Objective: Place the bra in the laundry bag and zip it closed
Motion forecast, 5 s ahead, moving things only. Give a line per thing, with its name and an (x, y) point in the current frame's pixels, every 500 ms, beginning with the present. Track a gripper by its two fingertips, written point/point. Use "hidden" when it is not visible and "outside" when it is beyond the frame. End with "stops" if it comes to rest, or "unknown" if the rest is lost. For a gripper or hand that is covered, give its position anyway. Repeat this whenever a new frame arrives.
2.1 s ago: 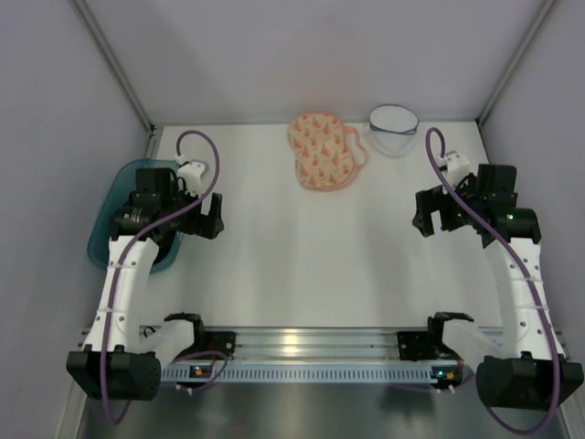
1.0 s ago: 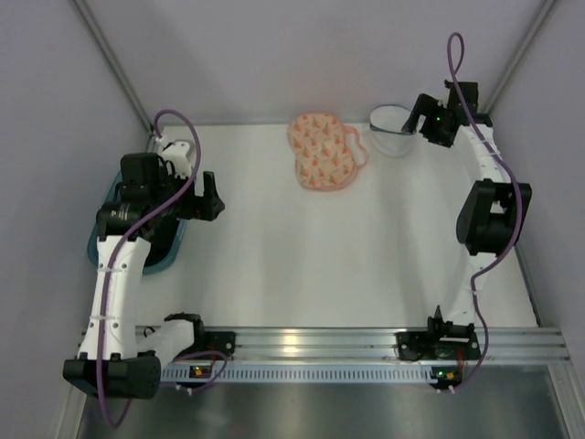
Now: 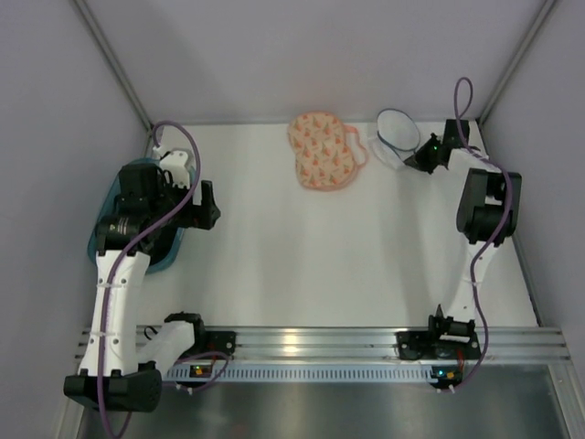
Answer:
white mesh laundry bag: (395, 138) (389, 198) (369, 225) (368, 227) (368, 227) (368, 227) (368, 227) (365, 228) (385, 217) (384, 213) (373, 216)
robot's left gripper: (186, 208)/(218, 213) (185, 211)/(218, 216) (187, 211)/(220, 216) (195, 212)/(225, 219) (196, 212)/(227, 220) (197, 213)/(227, 221) (198, 212)/(227, 221) (199, 212)/(228, 221) (198, 212)/(228, 221) (192, 212)/(223, 219) (190, 214)/(222, 219)
robot's right gripper: (406, 163)/(406, 163) (407, 208)/(407, 208) (372, 236)/(381, 244) (359, 207)/(372, 206) (383, 237)/(390, 225) (392, 203)/(402, 193) (391, 212)/(400, 215) (390, 219)/(392, 221) (412, 204)/(412, 204) (380, 210)/(381, 209) (355, 232)/(366, 222)

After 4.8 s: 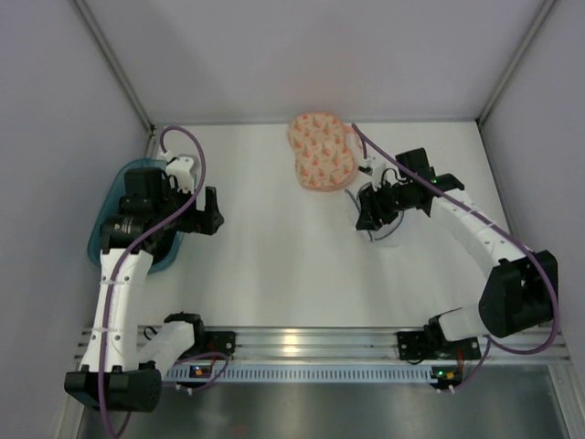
white mesh laundry bag: (377, 216) (368, 216) (364, 215) (387, 203) stops
black bra: (161, 221) (161, 221) (161, 221) (161, 221) (161, 221) (159, 222) (170, 195) (205, 204) (236, 223) (251, 241) (253, 237)
robot's left gripper: (191, 214)/(222, 219) (188, 216)/(220, 219) (153, 204)/(185, 198) (138, 229)/(164, 221) (146, 239)/(164, 231) (149, 222)/(149, 222) (150, 178)/(150, 178) (186, 178)/(186, 178) (221, 208)/(221, 208) (235, 218)/(235, 218) (246, 215)/(246, 215)
robot's right gripper: (358, 226)/(367, 219) (358, 223)/(370, 213) (377, 217)/(393, 214) (397, 203)/(413, 202) (395, 183)/(410, 181) (394, 185)/(409, 183) (391, 183)/(405, 181) (388, 183)/(401, 180) (377, 188)/(391, 186) (306, 182)/(314, 194) (276, 173)/(278, 194)

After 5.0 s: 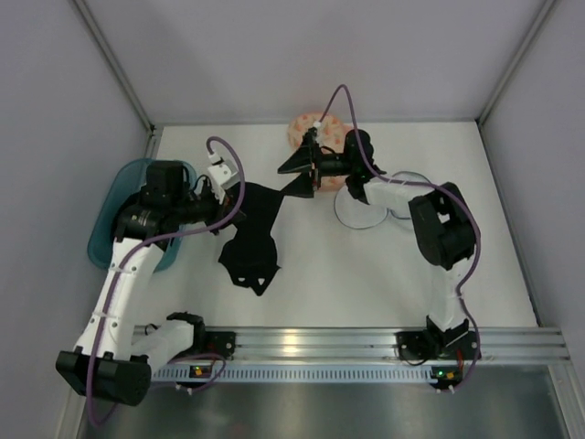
black bra: (252, 237) (263, 244) (261, 238) (266, 234) (278, 232) (289, 195) (292, 189) (292, 212) (293, 238) (298, 245) (301, 244)
robot's left gripper: (245, 214)/(245, 214) (258, 221)/(258, 221) (257, 210)/(257, 210) (259, 211)/(259, 211) (268, 226)/(268, 226) (242, 198)/(262, 213) (189, 166)/(214, 167) (185, 181)/(209, 180) (188, 196)/(213, 199) (190, 201)/(215, 206) (206, 208)/(228, 215)
robot's right gripper: (277, 172)/(279, 193) (272, 175)/(271, 191) (286, 197)/(291, 217) (280, 182)/(281, 207) (274, 175)/(274, 180) (276, 132)/(276, 132) (282, 107)/(282, 107) (279, 226)/(279, 226) (289, 284)/(289, 284) (304, 278)/(304, 278) (309, 275)/(315, 274)

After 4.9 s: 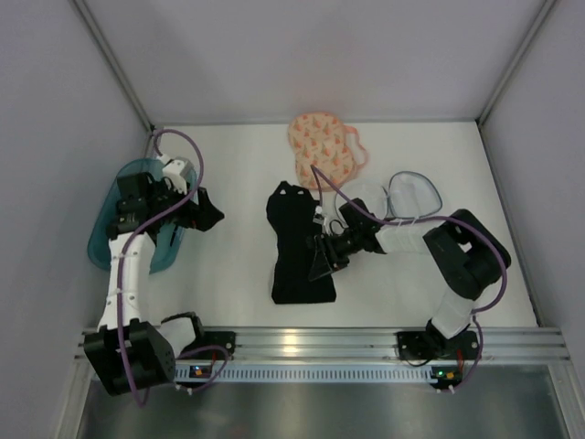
black bra: (301, 244) (301, 244) (301, 244) (300, 244) (297, 237) (296, 240) (301, 258) (303, 266) stops
robot's left gripper: (200, 207)/(223, 214) (250, 189)/(264, 192) (273, 179)/(285, 183) (281, 181)/(287, 184) (280, 178)/(280, 178) (285, 188)/(285, 188) (289, 233)/(291, 235) (281, 210)/(293, 219) (274, 215)/(282, 218) (280, 219)/(281, 220) (275, 214)/(281, 217)
robot's right gripper: (310, 277)/(315, 276) (311, 263)/(319, 258) (332, 234)/(347, 227) (338, 232)/(353, 226) (338, 231)/(351, 225) (339, 234)/(352, 228) (338, 234)/(351, 229) (338, 235)/(351, 230) (340, 239)/(352, 233) stops

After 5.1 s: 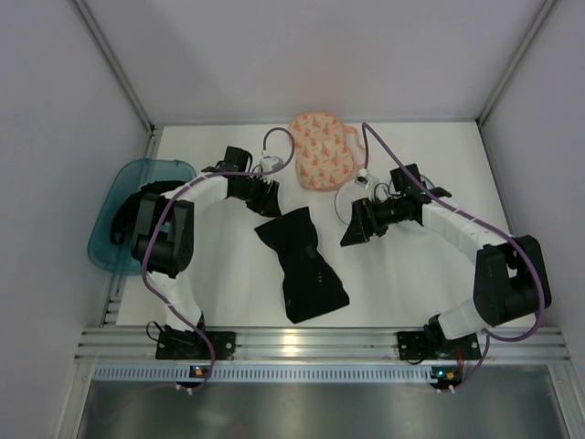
black bra: (303, 266) (301, 262) (299, 258) (290, 239) (296, 241) (301, 255) (302, 270) (302, 271) (302, 270) (296, 259) (292, 254)
robot's left gripper: (275, 212)/(281, 215) (275, 213)/(281, 217) (278, 217)/(278, 217) (265, 192)/(265, 192) (281, 215)/(281, 215) (294, 238)/(294, 238) (299, 262)/(307, 280) (292, 250)/(306, 279) (280, 246)/(295, 275) (286, 252)/(297, 283) (293, 261)/(299, 293)
robot's right gripper: (341, 243)/(353, 237) (342, 243)/(353, 237) (342, 254)/(351, 248) (342, 254)/(351, 248) (344, 250)/(354, 246) (350, 244)/(360, 242) (350, 245)/(360, 242) (343, 244)/(357, 246) (324, 250)/(337, 260) (319, 262)/(322, 264) (314, 255)/(314, 255)

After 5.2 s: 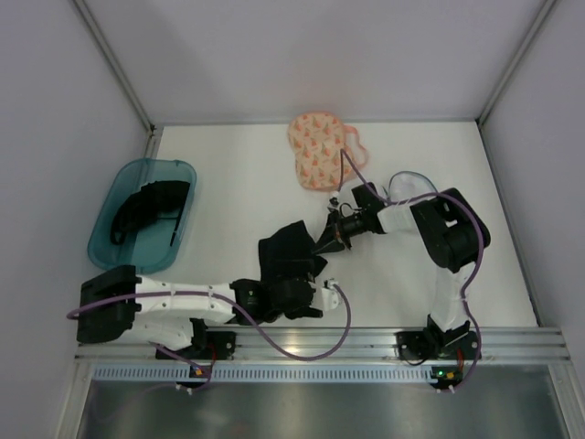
white mesh laundry bag: (389, 202) (389, 202) (389, 202) (389, 202) (389, 202) (389, 202) (386, 205) (378, 214) (343, 230) (346, 241) (346, 241)
black bra: (291, 255) (292, 255) (289, 255) (290, 255) (295, 254) (295, 238) (291, 223) (280, 225) (283, 244) (316, 235) (347, 241)
robot's left gripper: (298, 262)/(303, 294) (300, 258)/(308, 286) (295, 257)/(301, 273) (294, 265)/(294, 265) (301, 261)/(301, 262) (302, 234)/(303, 235) (286, 208)/(287, 208) (277, 216)/(278, 216) (279, 239)/(279, 239) (324, 228)/(324, 228) (357, 247)/(358, 246)
robot's right gripper: (312, 252)/(312, 252) (310, 250)/(310, 250) (311, 255)/(311, 255) (307, 227)/(318, 232) (358, 182)/(381, 179) (419, 168)/(446, 165) (428, 188)/(440, 185) (392, 213)/(392, 213) (368, 224)/(368, 224) (373, 239)/(373, 239) (366, 231)/(366, 231)

